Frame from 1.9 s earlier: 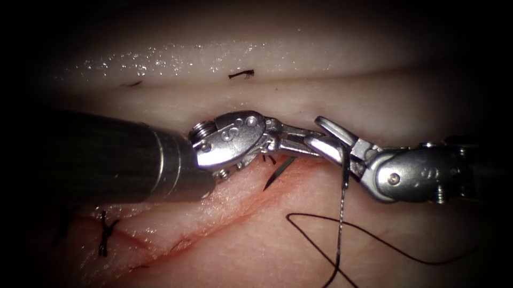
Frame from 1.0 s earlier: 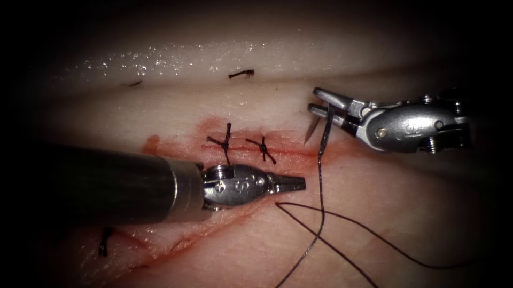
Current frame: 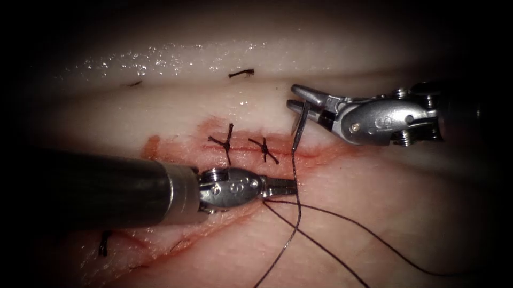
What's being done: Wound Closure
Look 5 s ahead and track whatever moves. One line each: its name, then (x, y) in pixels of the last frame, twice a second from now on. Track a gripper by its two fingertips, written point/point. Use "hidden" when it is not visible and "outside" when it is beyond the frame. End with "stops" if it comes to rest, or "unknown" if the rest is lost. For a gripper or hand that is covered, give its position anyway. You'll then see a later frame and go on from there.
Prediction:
curved suture needle: (301, 122) (293, 131) (284, 143) (274, 157) (273, 163) (278, 167) (273, 172) (263, 182) (278, 181) (288, 181) (279, 180)
left gripper: (297, 184)/(297, 191) (296, 183)/(297, 192) (290, 185)/(291, 193) (279, 187)/(279, 194) (267, 181)/(266, 187) (257, 186)/(256, 193) stops
right gripper: (293, 88)/(289, 104) (287, 98)/(283, 113) (279, 112)/(275, 126) (269, 128)/(266, 141) (268, 134)/(264, 147) (272, 139)/(267, 152) (264, 145)/(260, 159) (253, 153)/(249, 168) (269, 154)/(264, 169) (279, 155)/(274, 169) (269, 153)/(265, 167)

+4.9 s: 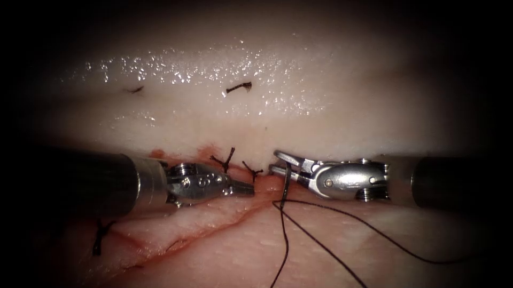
curved suture needle: (285, 180) (265, 181) (273, 183) (277, 185) (280, 186) (286, 185) (289, 183) (287, 180) (286, 178) stops
right gripper: (275, 153)/(270, 167) (254, 152)/(249, 167) (262, 155)/(257, 170) (266, 156)/(261, 171) (269, 157)/(265, 172) (275, 158)/(270, 172) (280, 159)/(275, 174) (279, 156)/(273, 170) (278, 156)/(273, 170) (276, 156)/(271, 170) (274, 156)/(269, 170)

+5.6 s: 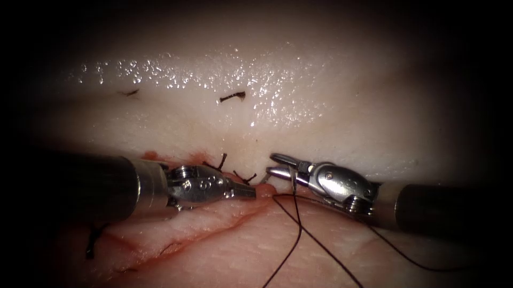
curved suture needle: (283, 174) (280, 177) (278, 180) (277, 184) (273, 185) (277, 175) (276, 165) (276, 159) (271, 155) (266, 156) (279, 148)
black suture thread: (333, 233) (333, 235) (333, 237) (333, 238) (333, 238) (331, 230) (320, 230) (308, 224) (303, 219) (312, 218) (318, 215)
left gripper: (256, 190)/(256, 197) (257, 190)/(257, 197) (261, 194)/(261, 201) (269, 202)/(269, 209) (273, 213)/(272, 218) (271, 219)/(270, 224) (266, 226)/(265, 231) (263, 229)/(261, 235) (258, 230)/(256, 236) (250, 224)/(248, 231) (248, 215)/(248, 222)
right gripper: (272, 156)/(267, 170) (269, 159)/(264, 173) (266, 162)/(262, 176) (264, 166)/(261, 181) (261, 166)/(258, 181) (264, 158)/(263, 173) (264, 148)/(263, 161) (264, 143)/(262, 152) (254, 142)/(253, 149) (243, 145)/(241, 153) (261, 148)/(256, 160)

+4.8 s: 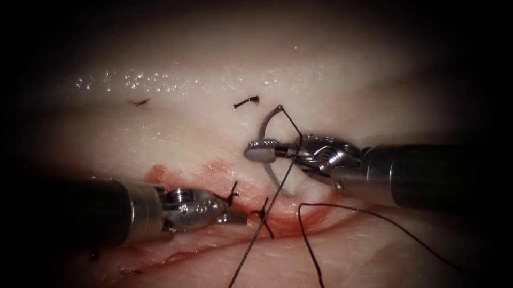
curved suture needle: (269, 154) (294, 138) (294, 133) (295, 130) (295, 128) (295, 127) (296, 127) (290, 126) (284, 135) (286, 142) (288, 140)
black suture thread: (313, 217) (324, 211) (327, 208) (331, 204) (334, 201) (333, 199) (333, 200) (326, 200) (313, 200) (302, 199) (295, 196)
left gripper: (248, 216)/(247, 223) (249, 213)/(248, 221) (251, 213)/(250, 221) (254, 212)/(254, 220) (260, 206)/(260, 213) (264, 201)/(264, 208) (266, 200)/(266, 208) (267, 199)/(267, 207) (268, 201)/(268, 209) (270, 206)/(269, 213) (279, 210)/(279, 218)
right gripper: (248, 146)/(245, 154) (282, 150)/(273, 167) (302, 125)/(296, 152) (314, 103)/(313, 137) (299, 95)/(301, 133) (282, 94)/(285, 134) (279, 92)/(281, 132) (272, 98)/(273, 121) (268, 112)/(267, 123) (271, 124)/(269, 133) (274, 131)/(271, 137)

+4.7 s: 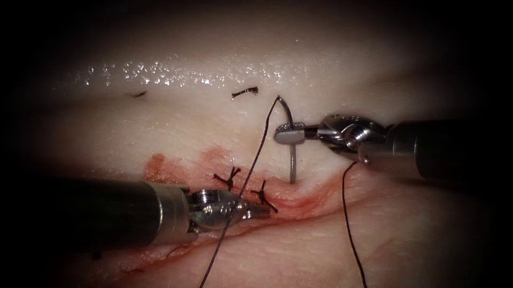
curved suture needle: (290, 142) (287, 138) (287, 137) (281, 146) (279, 155) (276, 164) (275, 171) (275, 177) (272, 189) (271, 178) (282, 131)
black suture thread: (297, 198) (294, 194) (295, 192) (292, 199) (289, 203) (289, 208) (291, 214) (296, 219) (319, 222) (337, 214) (308, 198)
left gripper: (270, 209)/(270, 216) (285, 211)/(285, 219) (284, 210)/(284, 219) (280, 220)/(279, 227) (277, 229)/(276, 234) (275, 237)/(275, 242) (274, 241)/(273, 247) (272, 243)/(271, 249) (271, 235)/(270, 242) (272, 214)/(271, 221) (275, 200)/(275, 207)
right gripper: (277, 130)/(274, 138) (272, 131)/(269, 137) (273, 134)/(271, 138) (266, 145)/(264, 148) (264, 154)/(262, 157) (261, 162)/(259, 166) (261, 171)/(259, 175) (262, 180)/(260, 184) (265, 186)/(264, 194) (283, 164)/(280, 182) (309, 113)/(303, 142)

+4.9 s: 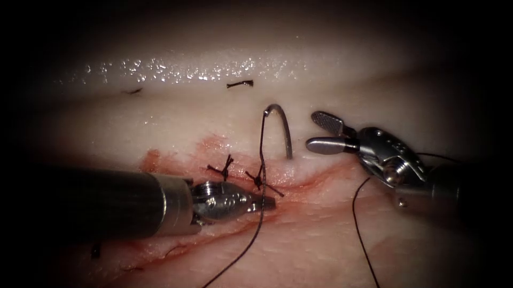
curved suture needle: (282, 132) (282, 127) (282, 124) (285, 122) (285, 128) (286, 144) (287, 153) (280, 159) (281, 168) (282, 178) (280, 198)
black suture thread: (309, 199) (305, 195) (309, 192) (309, 189) (307, 191) (304, 199) (308, 203) (311, 205) (310, 210) (308, 215) (319, 219)
left gripper: (275, 200)/(275, 207) (276, 200)/(276, 207) (276, 200)/(276, 207) (275, 200)/(275, 208) (275, 204)/(274, 212) (275, 216)/(275, 222) (276, 227)/(275, 232) (273, 233)/(272, 239) (271, 240)/(270, 245) (268, 243)/(267, 250) (265, 242)/(264, 248)
right gripper: (312, 116)/(306, 144) (298, 101)/(288, 136) (285, 89)/(276, 123) (275, 94)/(269, 113) (268, 107)/(264, 116) (268, 129)/(266, 133) (267, 139)/(266, 143) (258, 145)/(256, 149) (259, 155)/(257, 159) (260, 165)/(259, 168) (261, 189)/(259, 193)

